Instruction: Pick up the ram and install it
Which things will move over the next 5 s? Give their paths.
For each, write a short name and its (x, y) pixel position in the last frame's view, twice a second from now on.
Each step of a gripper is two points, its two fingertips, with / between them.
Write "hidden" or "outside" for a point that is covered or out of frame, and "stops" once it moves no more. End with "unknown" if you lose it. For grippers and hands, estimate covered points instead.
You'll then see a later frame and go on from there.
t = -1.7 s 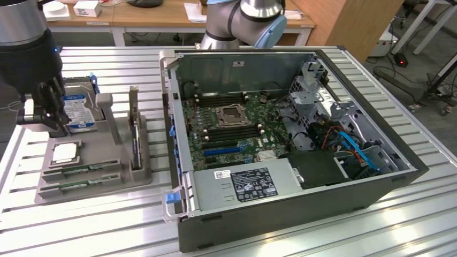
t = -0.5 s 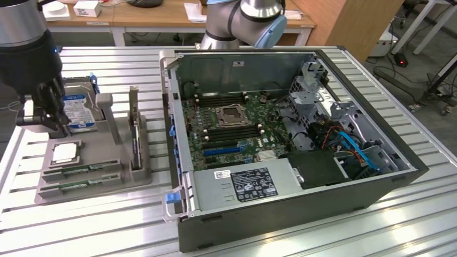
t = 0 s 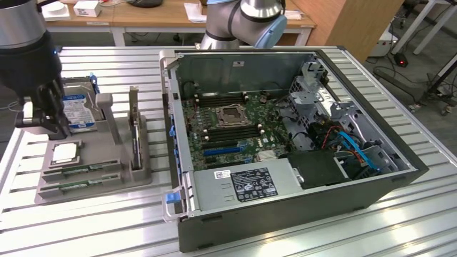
gripper: (61, 126)/(59, 138) (61, 129)/(59, 140) (60, 130)/(58, 142) (60, 131)/(58, 143) (60, 132)/(58, 144) (60, 132)/(58, 144) (61, 133)/(58, 145) (61, 134)/(59, 146) (61, 134)/(59, 146) (62, 136)/(60, 147) (63, 138)/(61, 149)

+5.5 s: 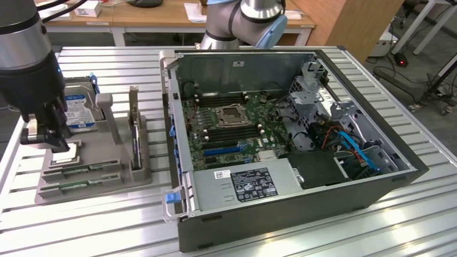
gripper: (64, 139)/(62, 150) (65, 141)/(63, 152) (66, 142)/(64, 154) (66, 143)/(64, 154) (66, 143)/(64, 154) (66, 144)/(64, 155) (66, 145)/(64, 156) stops

